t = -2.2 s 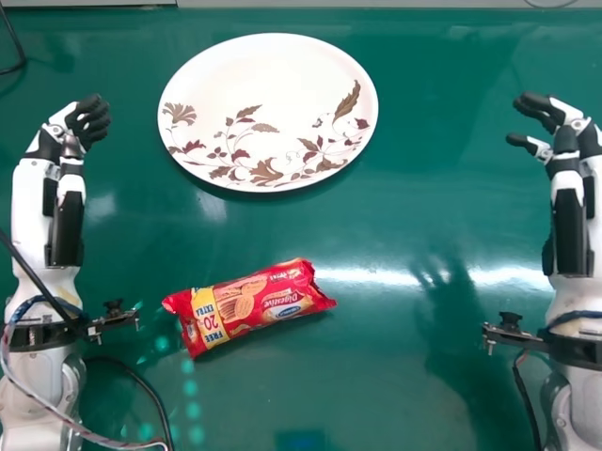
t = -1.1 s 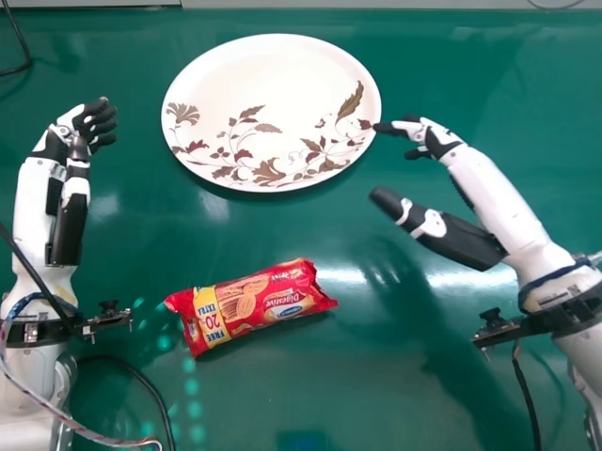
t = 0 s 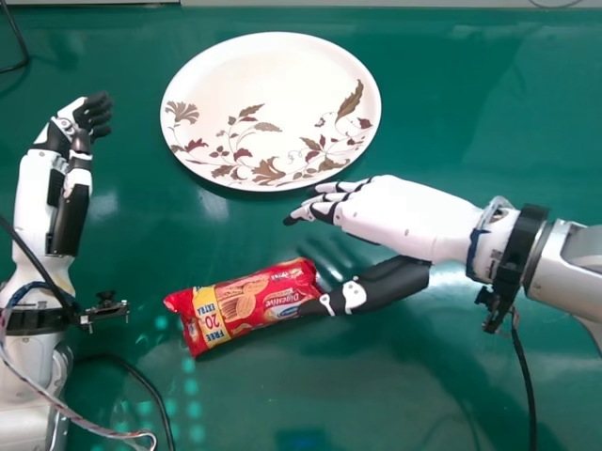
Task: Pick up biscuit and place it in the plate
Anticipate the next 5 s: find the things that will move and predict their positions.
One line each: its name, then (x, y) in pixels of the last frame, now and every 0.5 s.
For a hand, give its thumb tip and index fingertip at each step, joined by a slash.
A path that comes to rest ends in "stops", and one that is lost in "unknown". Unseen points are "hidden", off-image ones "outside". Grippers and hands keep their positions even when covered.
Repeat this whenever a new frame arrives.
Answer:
red biscuit packet: (248, 305) (248, 305) (250, 304) (249, 306) (249, 306) (249, 306) (249, 306) (249, 302) (246, 296) (254, 292) (259, 258)
left robot hand: (82, 132)/(104, 96) (89, 128)/(109, 93) (90, 122)/(108, 86) (93, 118)/(108, 81) (96, 115)/(111, 77) (101, 115)/(115, 75) (103, 115)/(118, 74) (106, 114)/(121, 73) stops
right robot hand: (300, 309)/(286, 222) (299, 347)/(281, 259) (299, 356)/(283, 269) (293, 348)/(281, 267) (283, 335)/(278, 259) (274, 335)/(271, 256) (268, 342)/(265, 260) (248, 329)/(253, 268) (241, 320)/(247, 266) (248, 315)/(255, 262) (250, 281)/(258, 229)

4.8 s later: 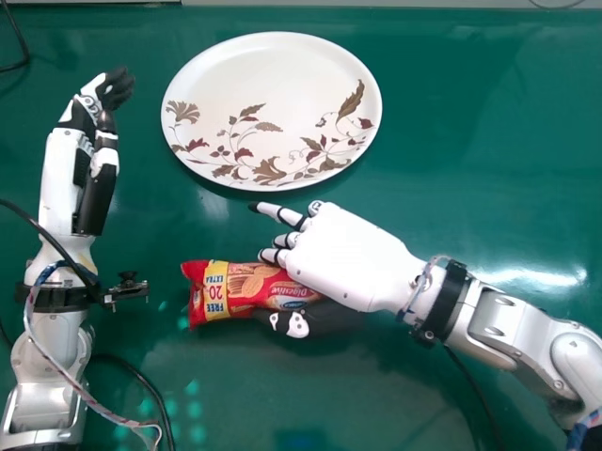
red biscuit packet: (261, 289) (256, 212) (251, 134) (246, 56) (258, 79) (269, 80) (286, 107) stops
left robot hand: (106, 112)/(124, 70) (109, 115)/(128, 74) (112, 117)/(131, 77) (115, 120)/(134, 81) (115, 120)/(136, 80) (116, 117)/(136, 79) (117, 119)/(137, 83) (120, 128)/(143, 95) (114, 126)/(137, 93) (105, 122)/(129, 87) (95, 120)/(120, 86)
right robot hand: (254, 313)/(261, 260) (245, 233)/(255, 182) (235, 153)/(250, 103) (226, 73)/(245, 24) (241, 92)/(258, 48) (249, 89)/(267, 36) (275, 78)/(296, 9) (381, 15)/(418, 1) (447, 21)/(466, 16) (501, 46)/(496, 36) (540, 61)/(515, 49)

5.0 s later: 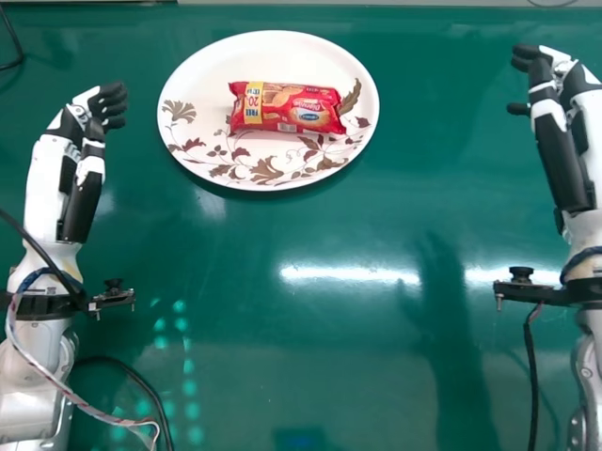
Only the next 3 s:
right robot hand: (540, 61)/(515, 49) (546, 54)/(518, 44) (549, 63)/(519, 50) (550, 70)/(521, 50) (560, 63)/(525, 51) (561, 65)/(525, 54) (558, 72)/(525, 60)

